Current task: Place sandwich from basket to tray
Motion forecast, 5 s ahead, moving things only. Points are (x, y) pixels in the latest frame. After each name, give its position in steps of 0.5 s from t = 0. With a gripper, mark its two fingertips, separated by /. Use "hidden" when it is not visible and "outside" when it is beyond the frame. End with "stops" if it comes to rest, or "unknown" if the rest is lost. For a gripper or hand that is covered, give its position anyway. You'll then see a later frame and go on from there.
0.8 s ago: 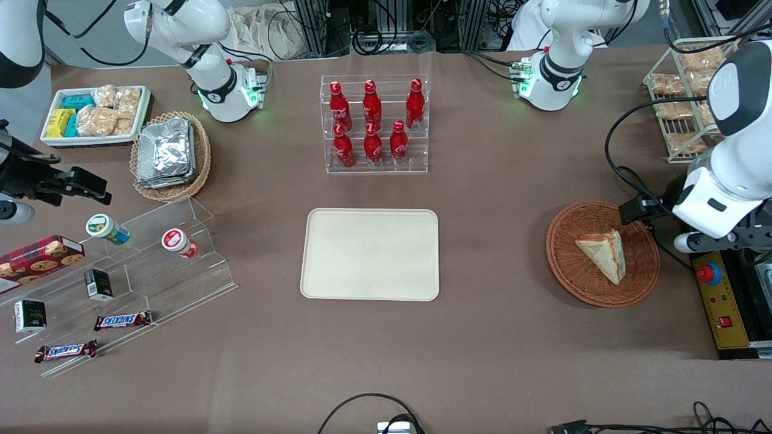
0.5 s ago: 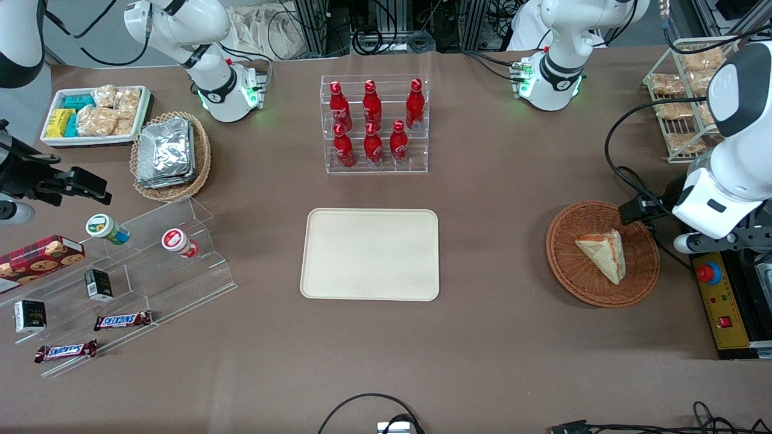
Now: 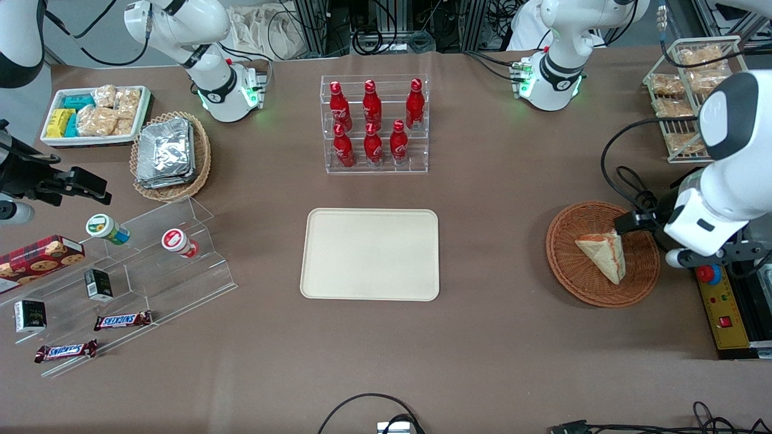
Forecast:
triangular sandwich: (604, 254) (604, 254) (604, 254) (604, 254) (605, 254) (605, 254) (606, 254) (615, 255) (613, 250) (545, 241) (485, 244)
gripper: (619, 231)/(664, 224) (618, 251)/(655, 236) (617, 261)/(646, 241) (608, 258)/(633, 238) (605, 254)/(628, 233) (597, 254)/(619, 234) (599, 253)/(612, 241) (609, 250)/(616, 244) (615, 244)/(622, 240) (542, 219)/(552, 218) (460, 211)/(468, 211)

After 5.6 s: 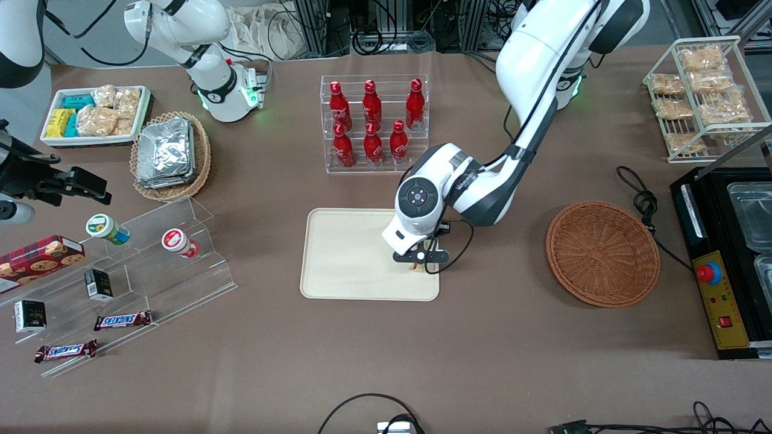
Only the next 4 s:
gripper: (420, 234)/(428, 234) (415, 240)/(422, 241) (412, 244)/(420, 244) (398, 245)/(429, 246) (423, 218)/(459, 218) (464, 186)/(502, 186) (515, 187)/(556, 189) (568, 195)/(614, 192) (611, 205)/(656, 200)

